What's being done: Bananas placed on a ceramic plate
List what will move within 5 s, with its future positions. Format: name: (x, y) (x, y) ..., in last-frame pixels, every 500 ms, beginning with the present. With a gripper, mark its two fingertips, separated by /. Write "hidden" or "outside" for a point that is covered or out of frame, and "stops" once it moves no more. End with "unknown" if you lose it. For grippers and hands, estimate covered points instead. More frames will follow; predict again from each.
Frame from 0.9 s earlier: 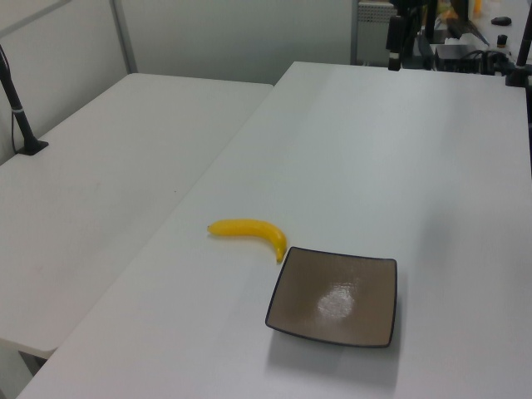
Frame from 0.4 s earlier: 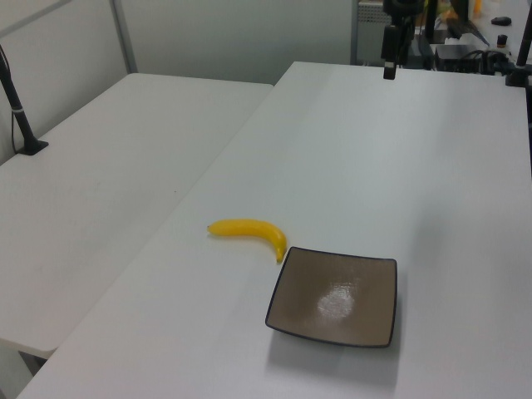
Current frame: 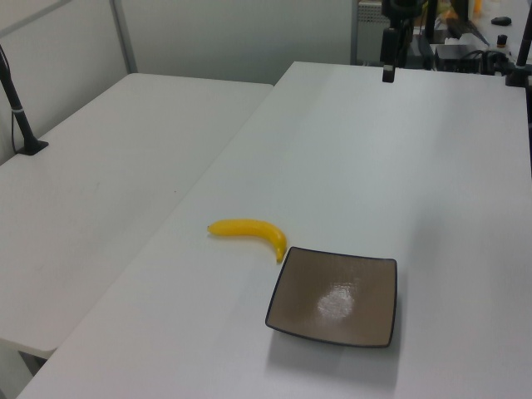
yellow banana: (254, 231) (254, 231) (254, 231) (254, 231) (254, 231) (254, 231) (254, 231) (254, 228) (255, 220) (260, 172) (309, 144)
gripper: (400, 72)/(389, 86) (364, 86)/(342, 98) (326, 126)/(300, 141) (284, 171)/(260, 188) (277, 202)/(254, 221) (274, 210)/(253, 231) (271, 216)/(254, 233) (267, 223)/(258, 234) (264, 221)/(258, 228) (274, 170)/(267, 176) (324, 139)/(318, 145)

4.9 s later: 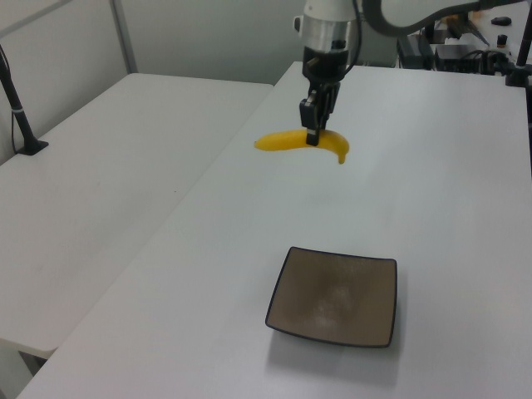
yellow banana: (306, 141) (335, 163) (329, 202) (336, 246) (347, 270) (348, 274) (348, 281) stops
gripper: (318, 140)/(312, 146) (352, 163)/(346, 167) (348, 203)/(339, 207) (352, 250)/(343, 254) (360, 272)/(352, 278) (361, 277)/(353, 283) (363, 276)/(352, 284) (368, 252)/(343, 270) (391, 153)/(368, 174) (405, 78)/(392, 97) (401, 73)/(396, 88)

